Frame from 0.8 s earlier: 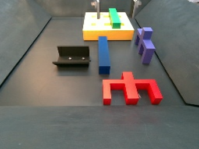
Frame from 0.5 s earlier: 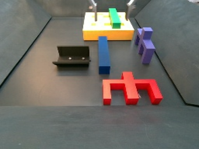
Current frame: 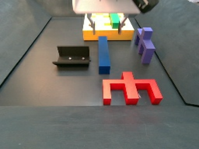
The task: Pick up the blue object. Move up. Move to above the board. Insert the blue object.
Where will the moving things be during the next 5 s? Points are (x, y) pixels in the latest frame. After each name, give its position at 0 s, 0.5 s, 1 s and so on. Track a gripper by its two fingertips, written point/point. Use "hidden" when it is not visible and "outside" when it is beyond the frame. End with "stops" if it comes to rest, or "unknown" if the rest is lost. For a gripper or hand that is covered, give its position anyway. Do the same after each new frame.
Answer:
long blue block: (104, 54) (104, 54) (104, 54) (105, 54) (108, 54) (108, 52) (109, 51) (110, 44) (112, 22) hidden hidden
gripper: (94, 33)/(118, 32) (94, 45)/(115, 44) (95, 47)/(116, 47) (96, 51)/(116, 50) (102, 51)/(111, 50) (101, 49)/(110, 49) (102, 47)/(111, 47) (102, 45)/(111, 45) (103, 23)/(114, 23) outside outside

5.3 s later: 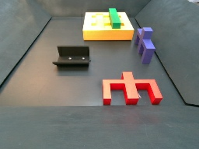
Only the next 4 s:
long blue block: hidden hidden hidden (99, 0) (97, 5) (99, 14) (100, 18) stops
gripper: outside outside outside outside (93, 2)/(101, 2) (95, 12)/(102, 12) (96, 15)/(103, 16) stops

